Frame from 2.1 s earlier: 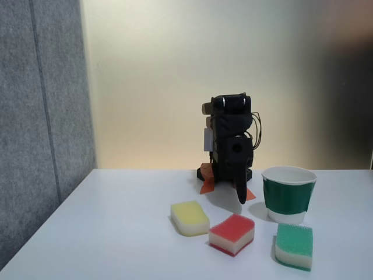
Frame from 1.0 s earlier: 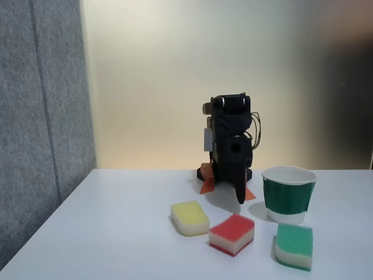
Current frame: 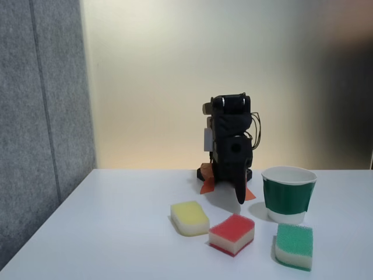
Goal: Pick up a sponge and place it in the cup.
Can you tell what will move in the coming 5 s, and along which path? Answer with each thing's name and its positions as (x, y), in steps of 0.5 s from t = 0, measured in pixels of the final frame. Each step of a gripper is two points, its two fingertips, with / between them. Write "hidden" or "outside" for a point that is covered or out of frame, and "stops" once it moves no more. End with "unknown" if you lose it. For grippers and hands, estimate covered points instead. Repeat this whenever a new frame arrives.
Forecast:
red and white sponge: (232, 235) (232, 235) (232, 235) (232, 235) (232, 235) (232, 235) (232, 235) (232, 235) (233, 237) (236, 239) (247, 240)
black robot gripper: (241, 203)/(240, 200) (241, 203)/(240, 200) (241, 203)/(240, 200) (245, 203)/(244, 200) (239, 199)/(237, 196) (235, 191)/(234, 189) (243, 204)/(241, 201) (250, 228)/(220, 198) (252, 240)/(225, 215) (254, 249)/(231, 229) (253, 245)/(244, 234)

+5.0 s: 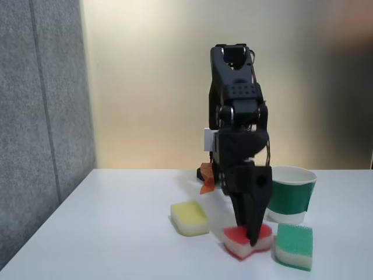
red and white sponge: (247, 240) (240, 191) (270, 163) (288, 162) (294, 162) (293, 162) (291, 170) (290, 183) stops
black robot gripper: (253, 245)/(244, 234) (245, 195)/(239, 185) (275, 168)/(269, 159) (292, 167)/(286, 159) (298, 167)/(291, 159) (297, 167)/(289, 158) (296, 166)/(285, 157) (289, 162)/(281, 157) (269, 151)/(267, 148) (247, 153)/(245, 151) (240, 171)/(238, 168)

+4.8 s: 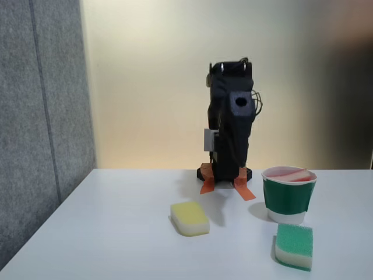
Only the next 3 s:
black robot gripper: (242, 167)/(240, 164) (235, 177)/(234, 174) (239, 180)/(237, 177) (233, 196)/(231, 193) (233, 201)/(232, 198) (234, 204)/(233, 201) (236, 204)/(235, 201)

